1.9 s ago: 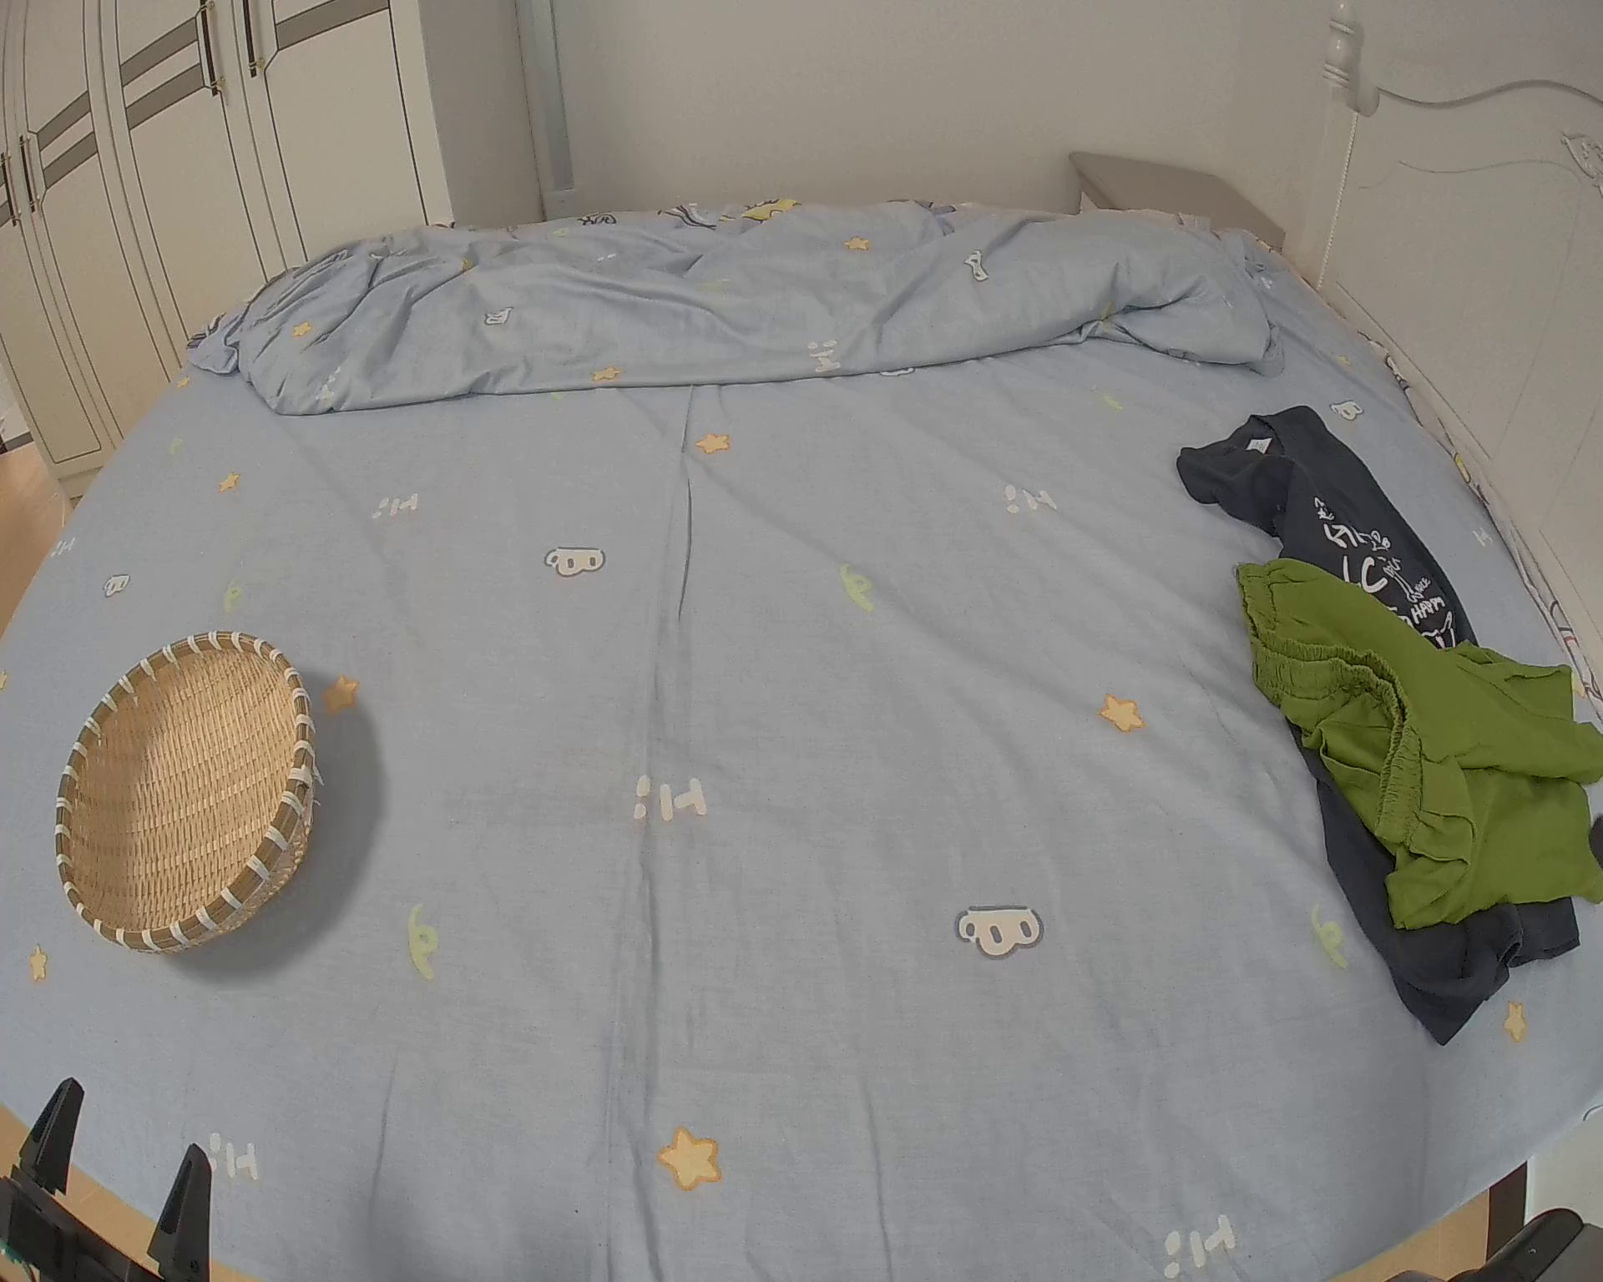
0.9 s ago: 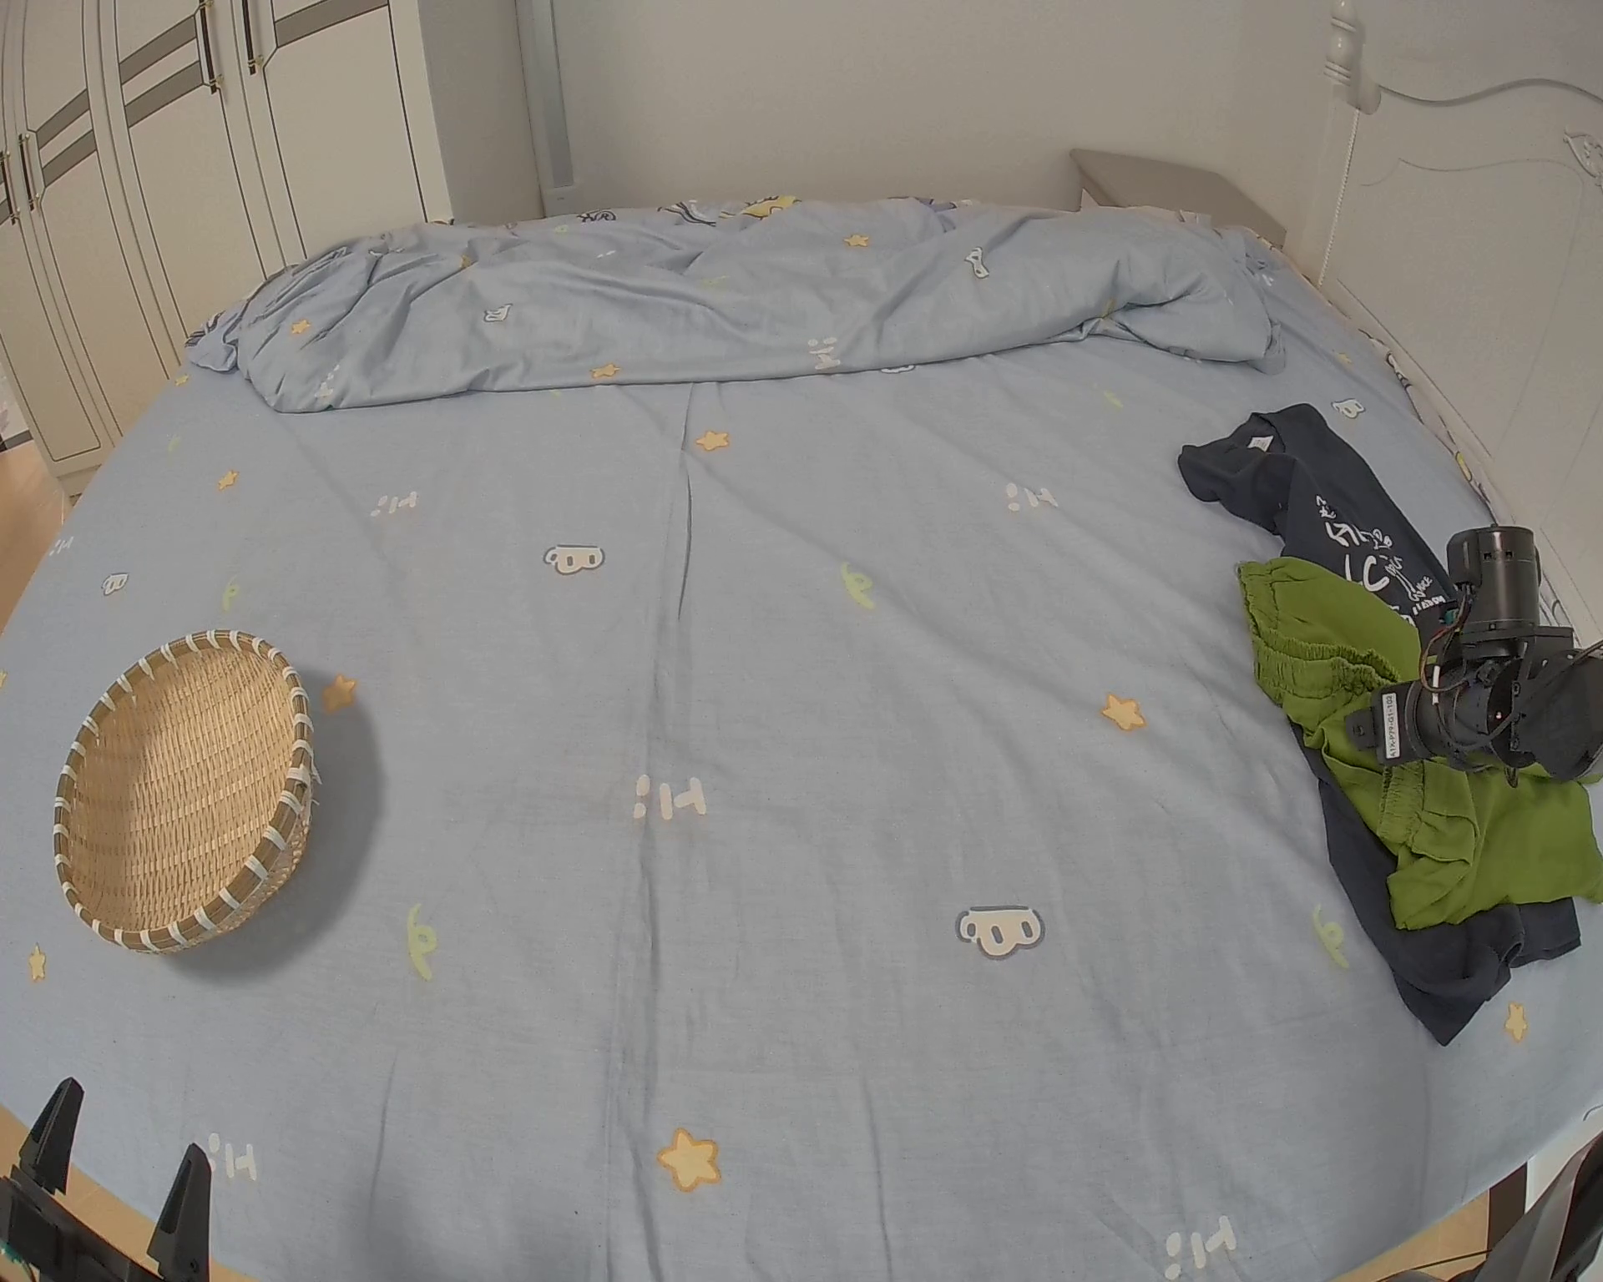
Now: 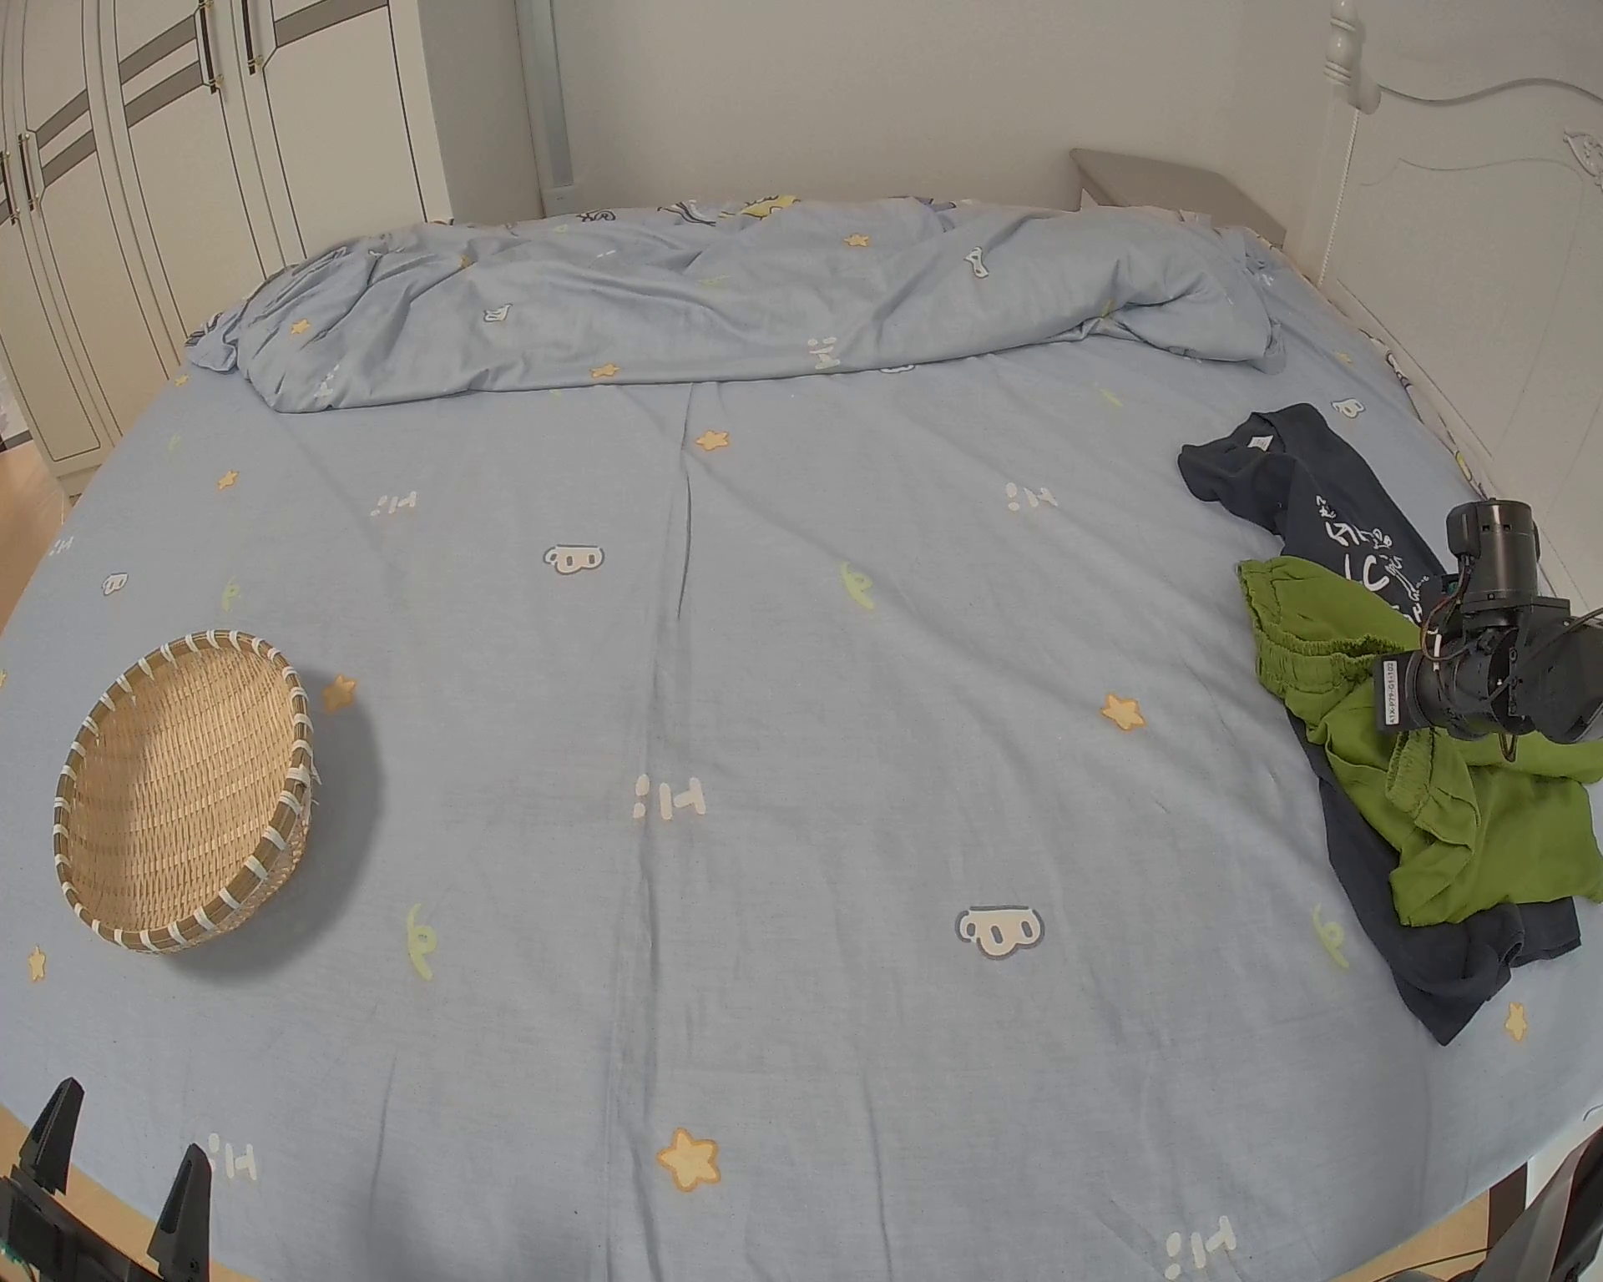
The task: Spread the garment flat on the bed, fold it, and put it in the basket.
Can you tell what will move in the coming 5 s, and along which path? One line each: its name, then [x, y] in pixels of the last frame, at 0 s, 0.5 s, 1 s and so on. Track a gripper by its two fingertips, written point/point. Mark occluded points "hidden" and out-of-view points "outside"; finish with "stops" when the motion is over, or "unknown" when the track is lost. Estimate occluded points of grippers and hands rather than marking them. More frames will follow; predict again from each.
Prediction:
green shorts: [1433, 746] [1340, 789] [1209, 850] [983, 884] [947, 936] [881, 955] stops
robot's left gripper: [75, 1076]/[192, 1140] [75, 1076]/[192, 1140] [75, 1076]/[192, 1140] [75, 1076]/[192, 1140] [75, 1076]/[192, 1140] [75, 1076]/[192, 1140] [47, 1053]/[148, 1113] outside [333, 1034]/[415, 1066] [422, 1086]/[495, 1101] [477, 1077]/[552, 1081]
robot's right gripper: [1397, 683]/[1409, 682] [1233, 671]/[1245, 675] [953, 732]/[971, 730] [679, 632]/[706, 631] [628, 796]/[678, 789] [673, 876]/[840, 838] [1015, 848]/[1148, 837] [1126, 852]/[1243, 852] [1231, 877]/[1338, 881] [1255, 876]/[1357, 877] [1258, 875]/[1357, 874]

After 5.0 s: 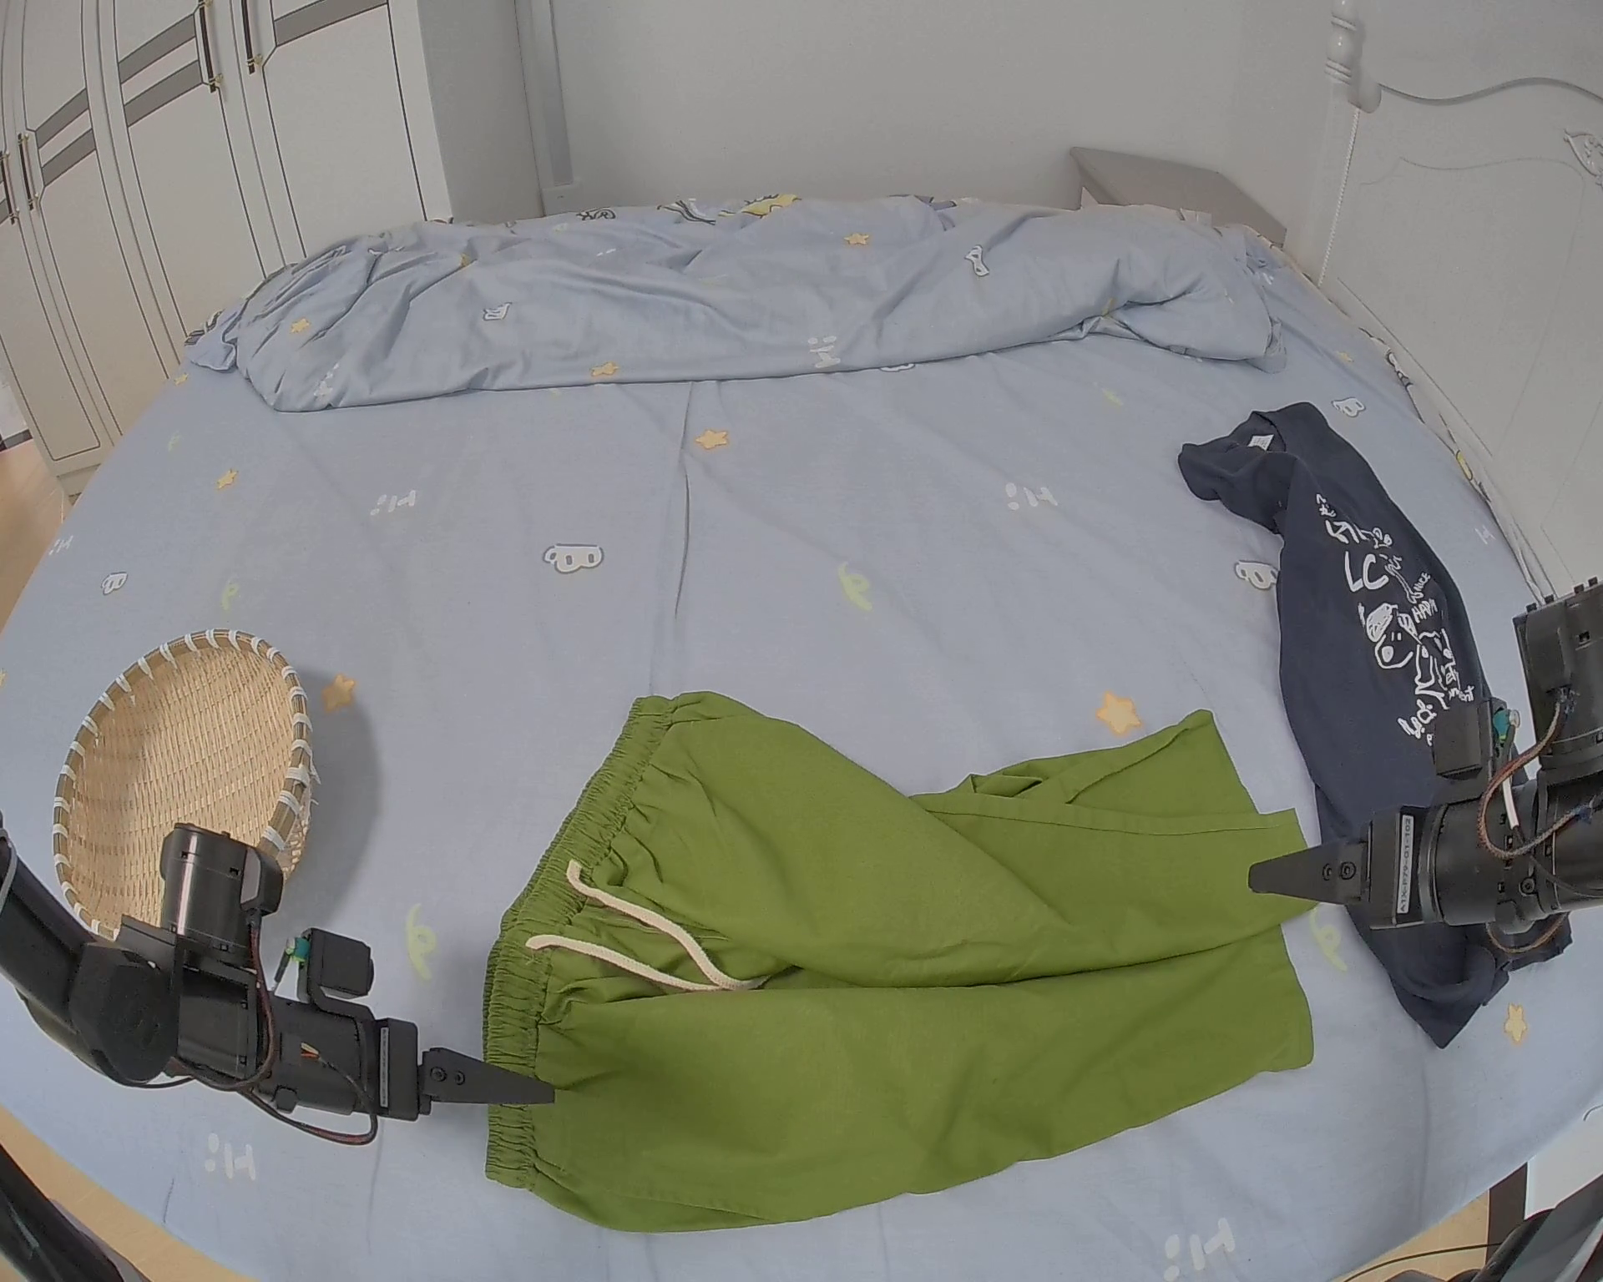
green shorts: [877, 957] [877, 957] [873, 963] [872, 968] [855, 971] [845, 973] [844, 974] [847, 973] [846, 985] [841, 1027] [840, 1056]
robot's left gripper: [473, 1077]/[548, 1082] [523, 1083]/[595, 1085] [544, 1127]/[604, 1126] [560, 1141]/[566, 1141] [503, 1129]/[509, 1127] [465, 1115]/[471, 1112] [471, 1119]/[477, 1116] [472, 1120]/[478, 1117] [464, 1117]/[469, 1114] [437, 1172]/[442, 1169] [428, 1207]/[436, 1206]
robot's right gripper: [1256, 876]/[1356, 875] [1270, 875]/[1368, 874] [1293, 860]/[1389, 866] [1295, 857]/[1386, 866] [1295, 934]/[1348, 952] [1238, 1031]/[1294, 1042] [1203, 1069]/[1260, 1074] [1235, 1070]/[1246, 1072] [1273, 1054]/[1278, 1055] [1263, 1166]/[1269, 1165] [1262, 1190]/[1268, 1189]

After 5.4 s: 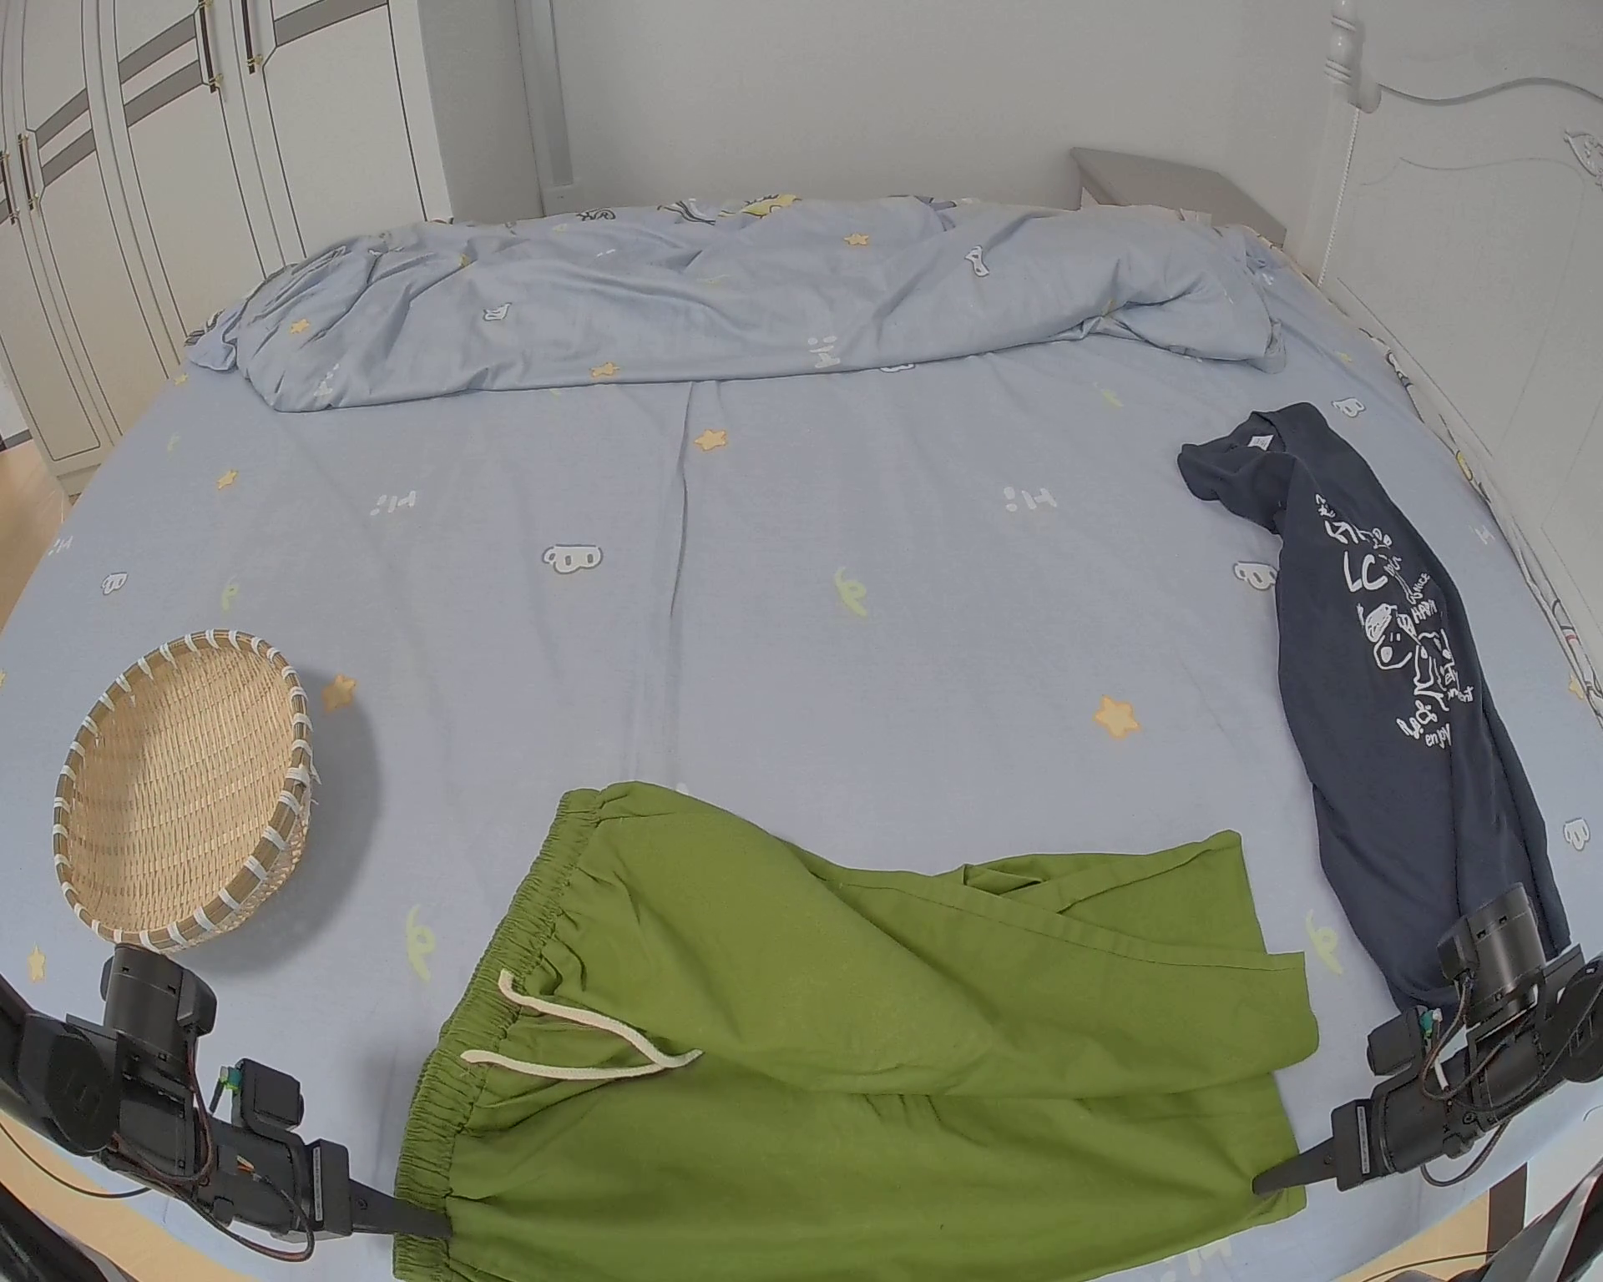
robot's left gripper: [433, 1219]/[447, 1217] [387, 1192]/[457, 1181] [337, 943]/[407, 915] [490, 785]/[570, 746] [560, 814]/[641, 778] [588, 818]/[640, 796] [575, 803]/[583, 799] [551, 806]/[560, 802] stops
robot's right gripper: [1259, 1185]/[1271, 1183] [1254, 1116]/[1317, 1123] [1333, 877]/[1389, 894] [1249, 793]/[1318, 809] [1215, 822]/[1286, 833] [1215, 825]/[1287, 836] [1219, 822]/[1291, 834] [1248, 865]/[1318, 882] [1233, 936]/[1305, 949] [1218, 963]/[1291, 975] [1273, 945]/[1278, 946]

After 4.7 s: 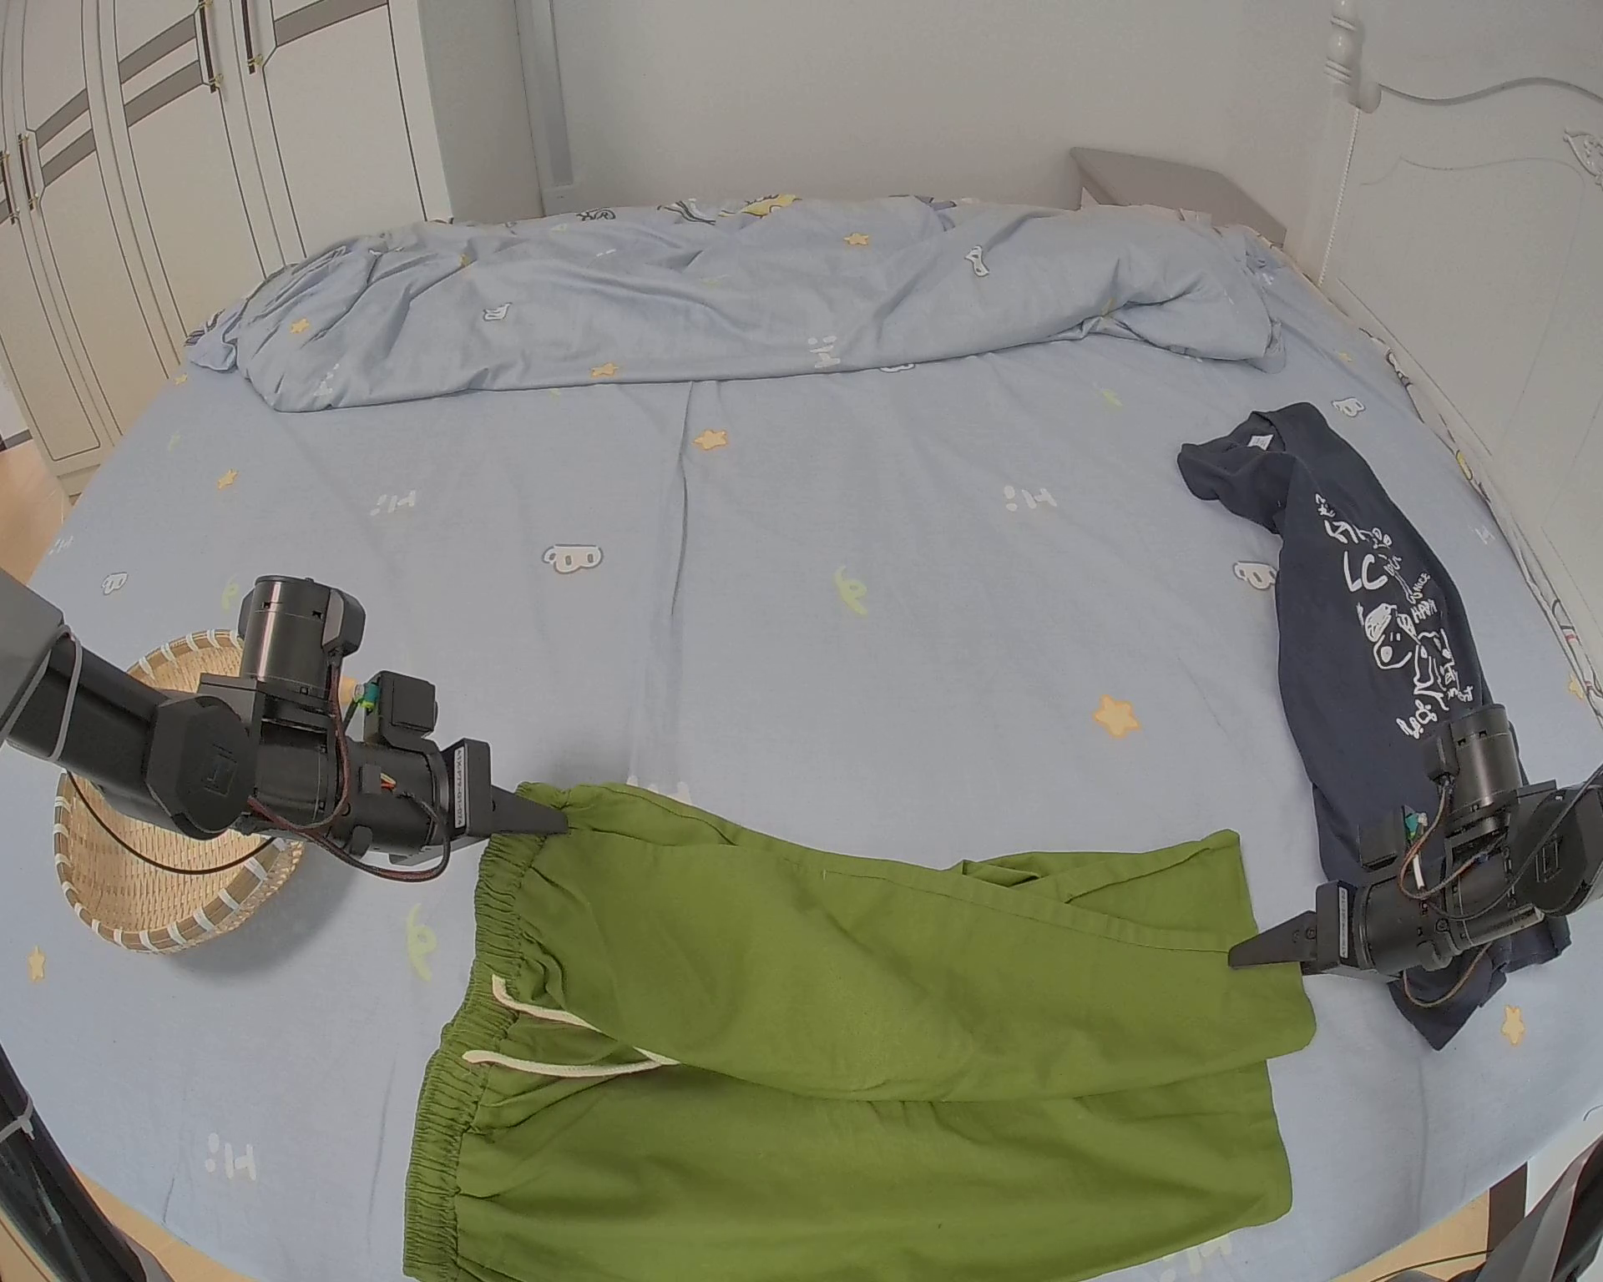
green shorts: [837, 1057] [839, 1052] [852, 1017] [855, 960] [850, 932] stops
robot's left gripper: [554, 813]/[563, 811] [551, 809]/[559, 806] [509, 773]/[518, 770] [465, 724]/[474, 721] [450, 698]/[459, 695] [442, 694]/[451, 691] [438, 679]/[447, 676] [431, 678]/[445, 673] [403, 684]/[490, 653] [375, 806]/[464, 779] [383, 1101]/[451, 1093]
robot's right gripper: [1235, 958]/[1282, 967] [1283, 929]/[1288, 930] [1255, 731]/[1260, 732] [1226, 574]/[1233, 575] [1174, 550]/[1181, 550] [1138, 545]/[1145, 546] [1120, 556]/[1127, 556] [1108, 559]/[1120, 559] [1067, 557]/[1166, 560] [1138, 687]/[1236, 699] [1229, 823]/[1308, 856]

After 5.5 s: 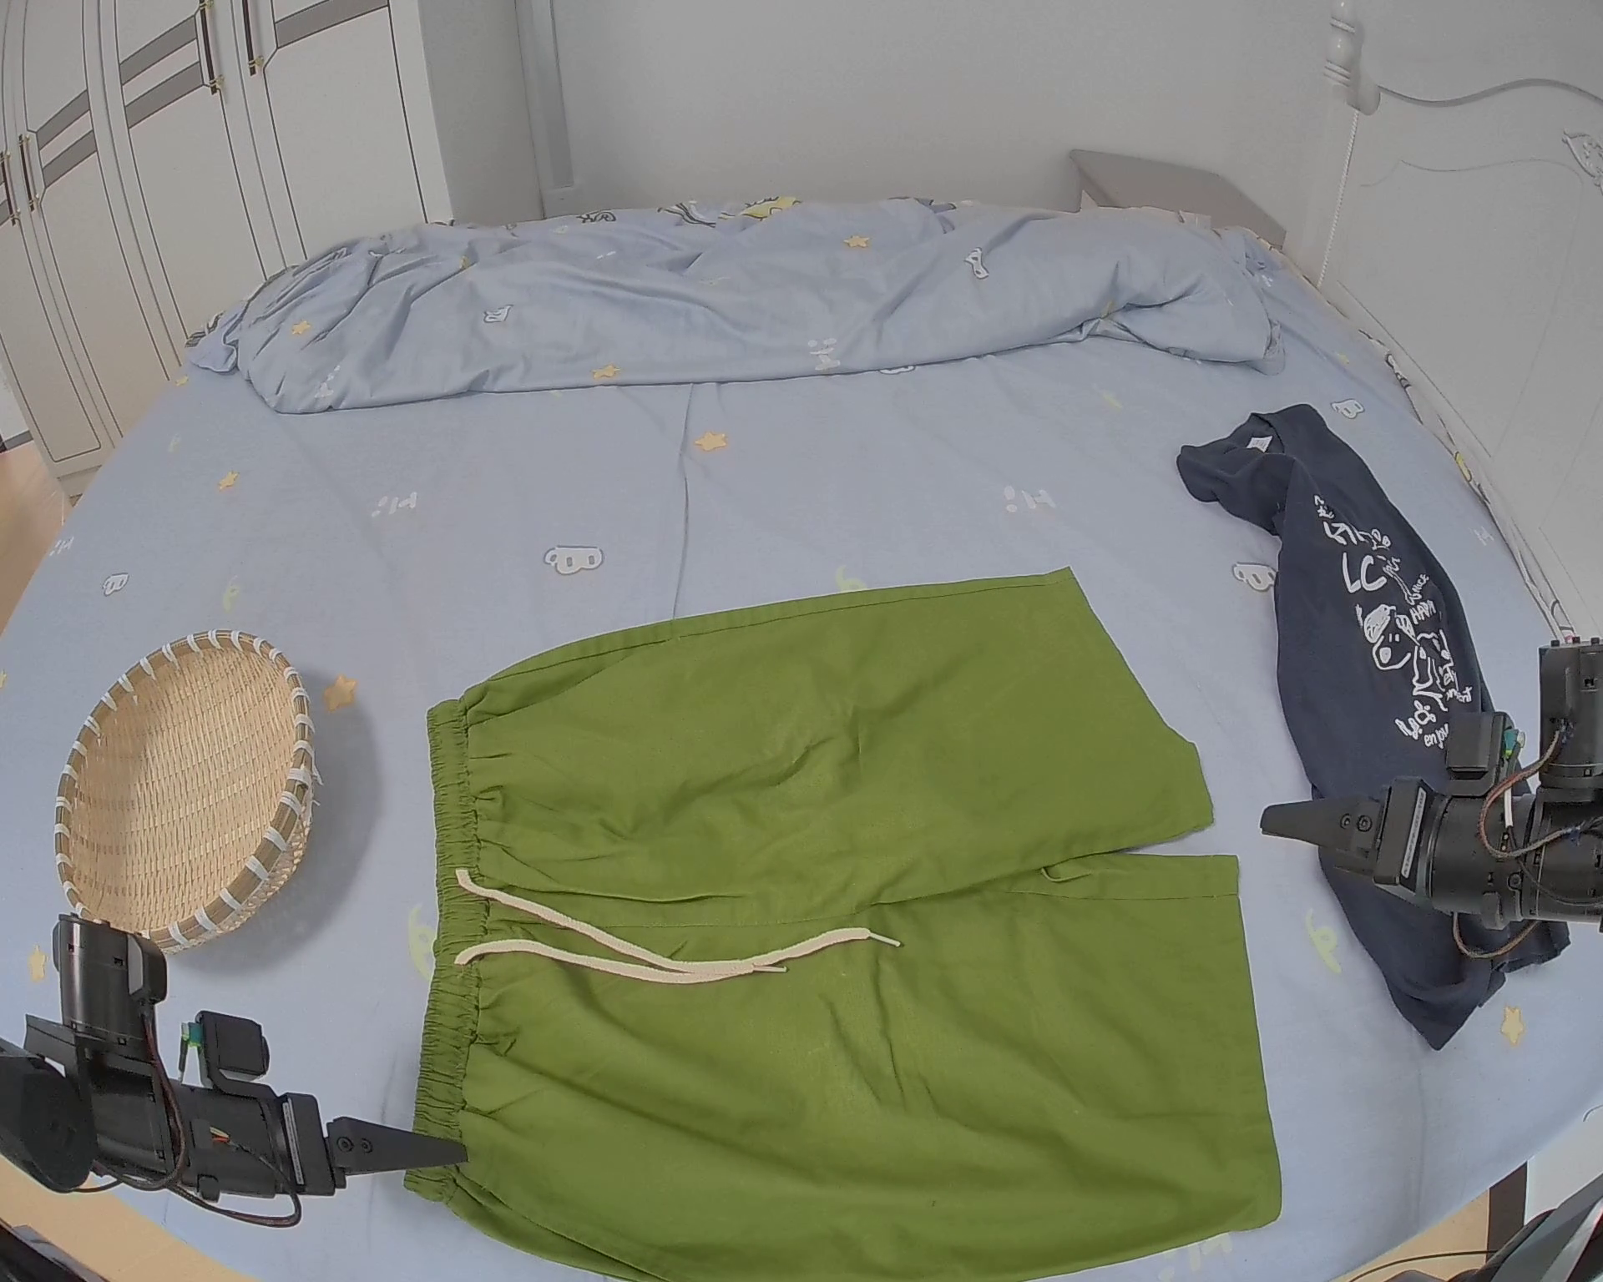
green shorts: [842, 927] [842, 927] [842, 927] [839, 929] [837, 932] [837, 932] [837, 932] [842, 932] [839, 897] [831, 820] [828, 765]
robot's left gripper: [391, 1149]/[458, 1140] [422, 1162]/[492, 1155] [454, 1156]/[500, 1148] [445, 1180]/[452, 1178] [431, 1175]/[438, 1173] [432, 1173]/[439, 1171] [432, 1171]/[438, 1169] [429, 1169]/[435, 1168] [414, 1138]/[420, 1136] [380, 919]/[385, 913] [385, 724]/[391, 715]
robot's right gripper: [1268, 820]/[1340, 856] [1270, 819]/[1341, 854] [1272, 817]/[1343, 853] [1261, 943]/[1334, 969] [1226, 1201]/[1296, 1189] [1205, 1218]/[1269, 1208] [1198, 1205]/[1256, 1203] [1255, 1200]/[1259, 1200] [1283, 1119]/[1287, 1120] [1260, 789]/[1265, 791] [1179, 571]/[1186, 574]

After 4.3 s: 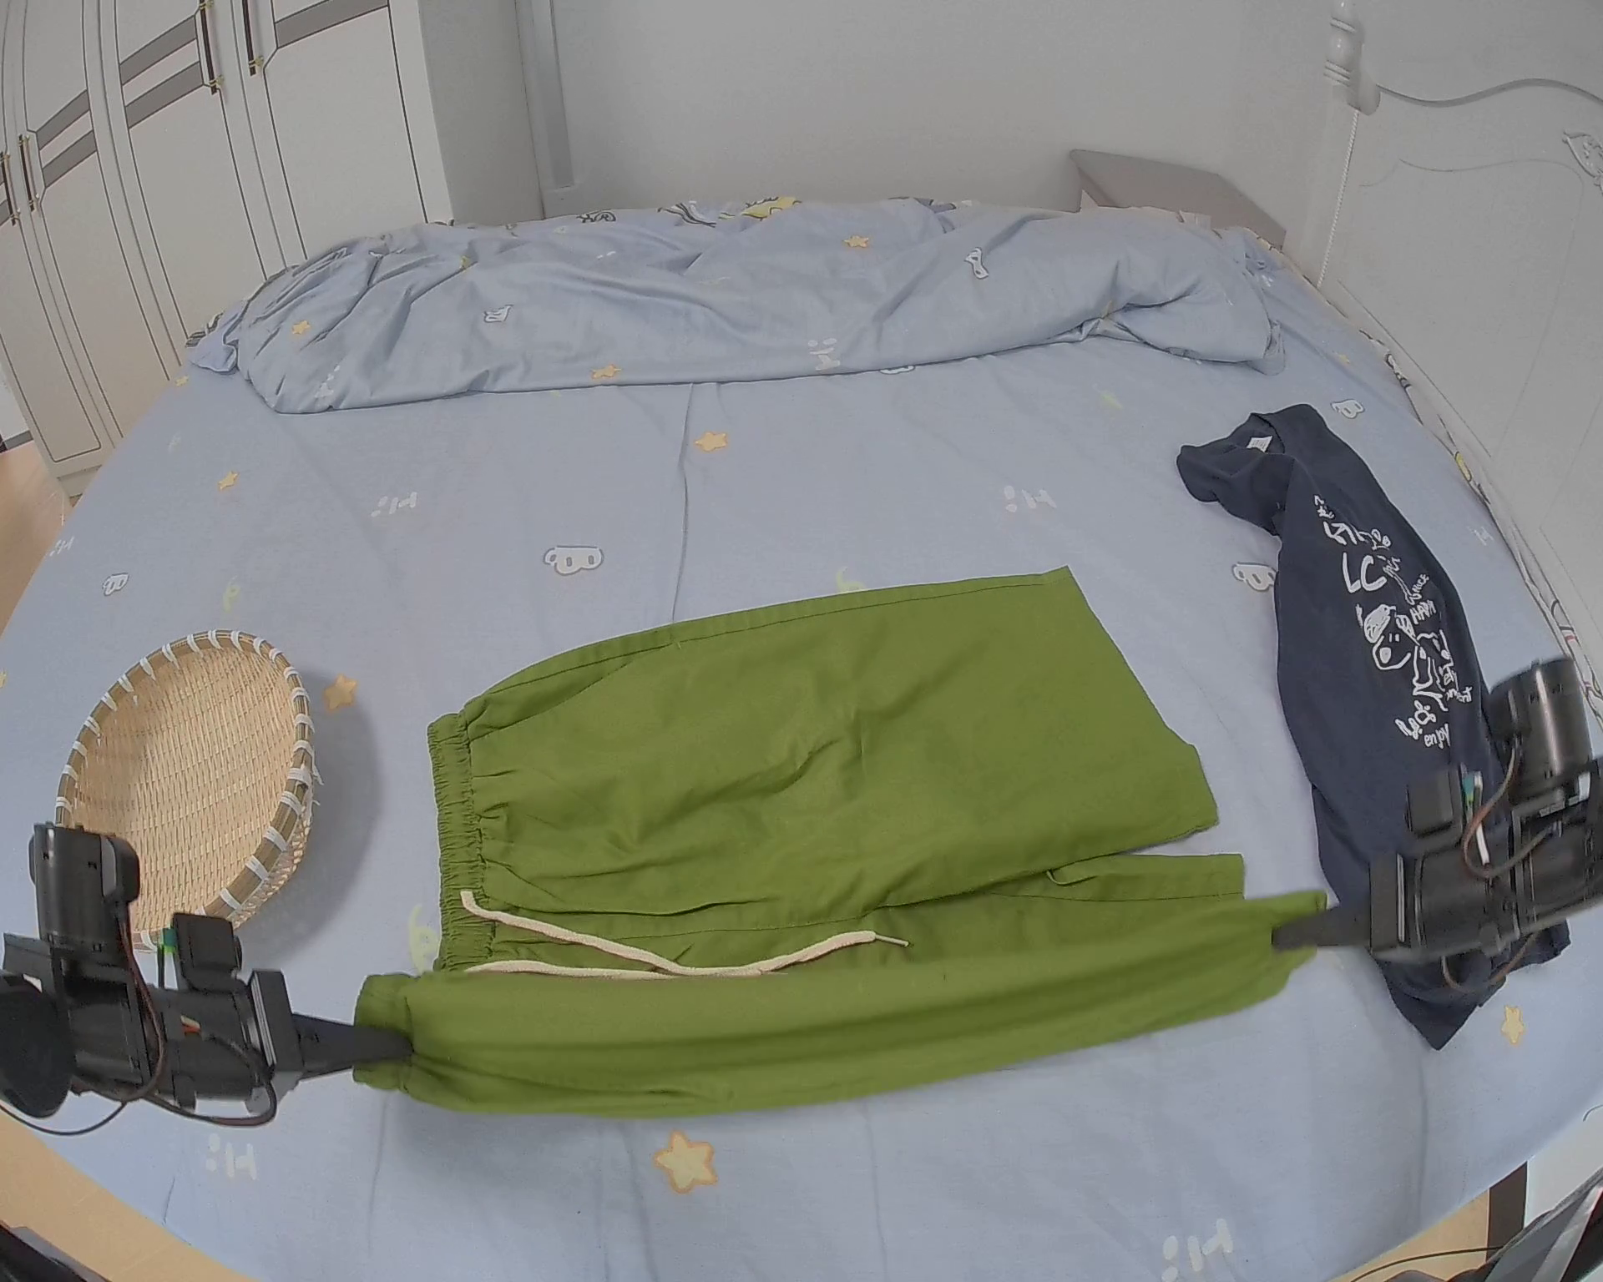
green shorts: [832, 854] [829, 769] [826, 760] [822, 751] [819, 747] [813, 754] [810, 758] [809, 759] [807, 756] [799, 743] [799, 729]
robot's left gripper: [396, 1040]/[402, 1036] [370, 769]/[375, 761] [407, 725]/[413, 717] [418, 725]/[424, 717] [423, 725]/[429, 717] [430, 724]/[436, 717] [431, 727]/[439, 717] [422, 741]/[480, 669] [457, 728]/[518, 653] [468, 651]/[525, 566] [450, 657]/[509, 568]
robot's right gripper: [1282, 939]/[1287, 940] [1208, 632]/[1215, 634] [1152, 526]/[1159, 529] [1123, 540]/[1130, 543] [1106, 540]/[1112, 542] [1092, 549]/[1098, 551] [1077, 606]/[1087, 609] [1034, 570]/[1124, 599] [1076, 584]/[1164, 633] [1130, 560]/[1212, 619] [1146, 538]/[1225, 601]

